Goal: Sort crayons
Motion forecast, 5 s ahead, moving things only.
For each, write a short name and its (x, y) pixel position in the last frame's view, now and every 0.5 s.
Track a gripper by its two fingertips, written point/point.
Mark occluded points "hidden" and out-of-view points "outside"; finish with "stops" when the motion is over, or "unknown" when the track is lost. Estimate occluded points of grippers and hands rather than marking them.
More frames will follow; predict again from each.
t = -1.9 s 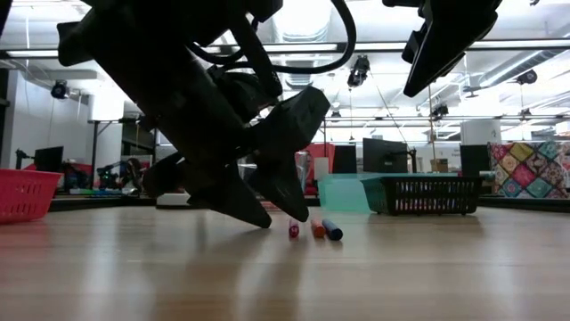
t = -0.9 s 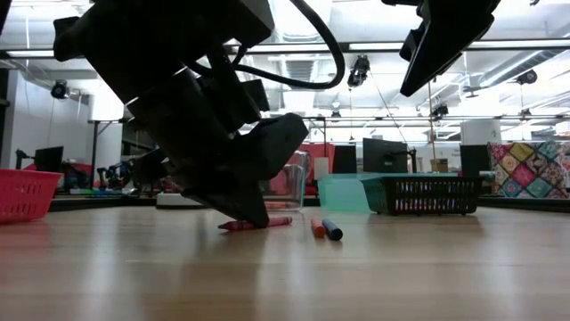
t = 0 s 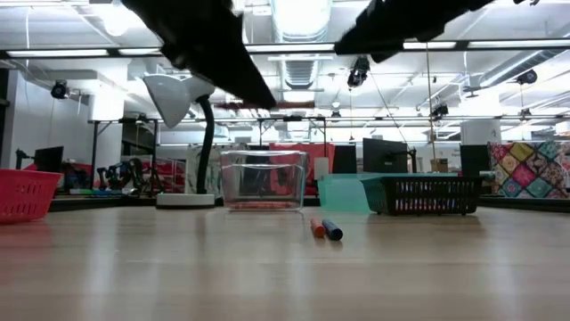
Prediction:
red crayon: (265, 105) (296, 70) (304, 62) (308, 58) (313, 67) (338, 106) (363, 125) (387, 145) (397, 152) (407, 195) (410, 205)
robot's left gripper: (268, 106)/(268, 106) (296, 67)/(296, 67) (306, 60)/(306, 60) (311, 54)/(311, 54) (309, 56)/(311, 55) (264, 37)/(271, 33) (252, 38)/(259, 35) (252, 38)/(258, 35) (248, 42)/(256, 37) (224, 63)/(236, 50) (243, 85)/(257, 62)
robot's right gripper: (347, 47)/(340, 53) (336, 36)/(329, 42) (338, 58)/(333, 61) (338, 57)/(333, 61) (336, 58)/(335, 59) (359, 113)/(359, 113) (443, 142)/(443, 142) (399, 146)/(399, 146) (400, 146)/(401, 146) (397, 132)/(397, 132) (408, 114)/(407, 116)

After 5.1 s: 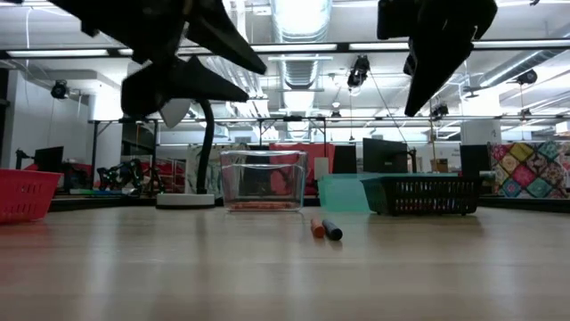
robot's left gripper: (247, 93)/(262, 70) (286, 142)/(307, 126) (292, 194)/(318, 191) (287, 207)/(312, 207) (286, 208)/(311, 209) (284, 208)/(308, 209) (283, 190)/(303, 198) (307, 181)/(308, 182) (316, 198)/(316, 198) (321, 200)/(321, 200) (322, 202)/(322, 202)
robot's right gripper: (411, 112)/(409, 115) (411, 107)/(410, 109) (408, 105)/(407, 108) (410, 106)/(408, 109) (407, 105)/(406, 108) (411, 104)/(409, 107) (413, 104)/(411, 106) (413, 106)/(411, 108) (413, 106)/(411, 108) (413, 112)/(411, 114) (418, 125)/(416, 126)

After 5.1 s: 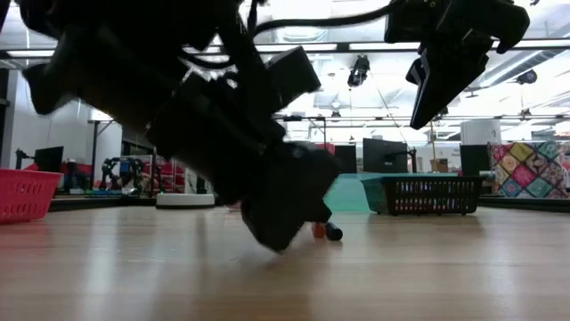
orange crayon: (317, 228) (310, 227) (305, 227) (302, 227) (300, 226) (298, 225) (290, 224) (280, 223) (271, 221) stops
robot's left gripper: (325, 209)/(325, 209) (314, 211)/(314, 211) (300, 182)/(301, 182) (300, 192)/(324, 197) (287, 212)/(312, 219) (288, 224)/(292, 225) (271, 199)/(271, 199) (253, 91)/(253, 91) (232, 91)/(232, 91) (230, 96)/(230, 96) (214, 51)/(214, 51)
robot's right gripper: (418, 126)/(416, 127) (416, 125)/(414, 126) (413, 123)/(411, 124) (413, 123)/(411, 124) (413, 123)/(410, 124) (410, 121)/(408, 123) (407, 122)/(405, 123) (384, 123)/(381, 124) (347, 99)/(345, 101) (301, 88)/(300, 89) (270, 166)/(269, 165)

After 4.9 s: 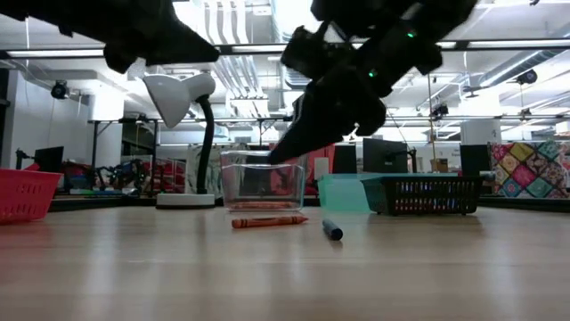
orange crayon: (269, 221) (269, 221) (269, 221) (270, 221) (263, 180) (253, 106) (254, 104) (253, 147) (254, 174) (255, 182) (257, 194)
robot's left gripper: (217, 58)/(217, 58) (210, 47)/(210, 47) (207, 50)/(207, 50) (207, 49)/(207, 49) outside outside outside stops
robot's right gripper: (271, 156)/(271, 156) (268, 179)/(263, 176) (262, 195)/(257, 191) (262, 226)/(258, 222) (261, 202)/(261, 202) (242, 90)/(242, 90) (249, 96)/(249, 96) (250, 146)/(250, 146) (253, 166)/(253, 166) (253, 174)/(254, 174) (253, 168)/(255, 169)

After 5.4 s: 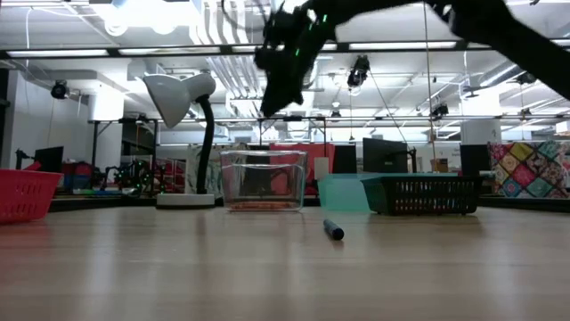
blue crayon: (333, 229) (333, 229) (333, 229) (333, 229) (333, 229) (332, 230) (331, 211) (330, 163) (329, 115) (342, 131) (374, 170)
robot's right gripper: (262, 116)/(265, 120) (300, 51)/(302, 61) (317, 62)/(323, 75) (339, 161)/(352, 163) (319, 195)/(335, 196) (325, 220)/(342, 221) (333, 233)/(339, 234) (322, 199)/(323, 199) (328, 117)/(328, 117) (339, 127)/(339, 127) (366, 169)/(366, 169)

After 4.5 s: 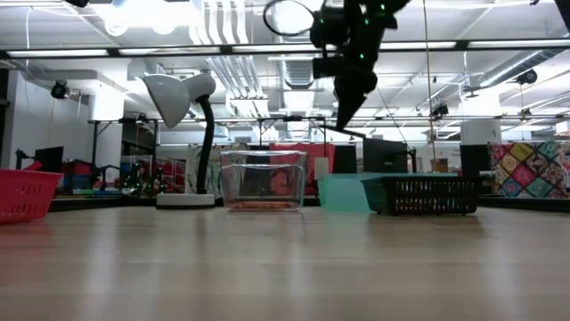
blue crayon: (342, 131) (374, 170) hidden hidden hidden hidden hidden hidden hidden hidden hidden
robot's left gripper: outside outside outside outside outside (141, 17)/(141, 17) (130, 31)/(130, 31) (132, 39)/(132, 39) (133, 41)/(133, 41) (138, 66)/(138, 66) (139, 82)/(139, 82)
robot's right gripper: (339, 127)/(339, 127) (366, 169)/(366, 169) (379, 181)/(379, 180) (359, 155)/(358, 156) (333, 96)/(331, 97) (367, 90)/(364, 92) (394, 76)/(391, 77) (415, 82)/(412, 83) (429, 95)/(426, 95) (438, 105)/(435, 105) (438, 106)/(435, 107)

